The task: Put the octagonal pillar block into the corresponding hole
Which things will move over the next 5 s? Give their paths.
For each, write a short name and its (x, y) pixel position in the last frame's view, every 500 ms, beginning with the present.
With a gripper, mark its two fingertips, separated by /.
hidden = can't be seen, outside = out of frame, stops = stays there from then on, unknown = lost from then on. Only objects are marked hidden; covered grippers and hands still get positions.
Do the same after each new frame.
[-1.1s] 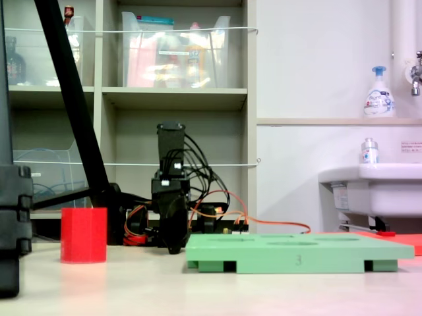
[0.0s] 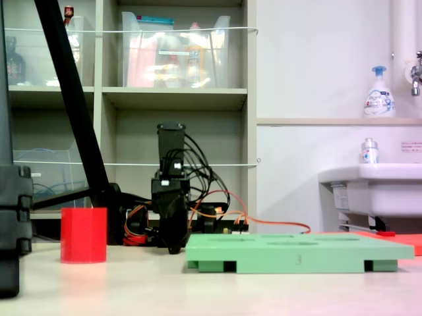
red octagonal pillar block: (84, 235) (84, 235) (84, 235) (84, 235) (84, 235) (83, 235) (84, 234) (87, 231) (102, 218) (157, 179) (208, 190)
black robot gripper: (173, 251)/(175, 253) (126, 217)/(159, 240) (106, 192)/(148, 211) (65, 173)/(128, 211) (45, 194)/(112, 234) (42, 209)/(109, 246) (50, 216)/(110, 241) (63, 218)/(115, 230) (83, 204)/(131, 214) (139, 167)/(189, 173) (187, 181)/(239, 182)

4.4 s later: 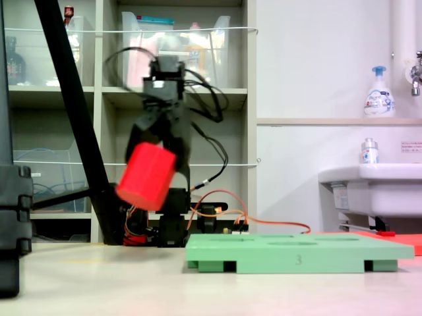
red octagonal pillar block: (146, 176) (197, 188) (248, 200) (281, 208) (286, 212) (290, 216) (292, 231) (292, 237) stops
black robot gripper: (129, 164)/(179, 171) (177, 178)/(229, 180) (225, 192)/(279, 188) (255, 202)/(310, 194) (257, 205)/(314, 194) (260, 209)/(317, 194) (264, 220)/(320, 214) (261, 225)/(320, 222) (228, 170)/(306, 181) outside (144, 219)/(165, 251)

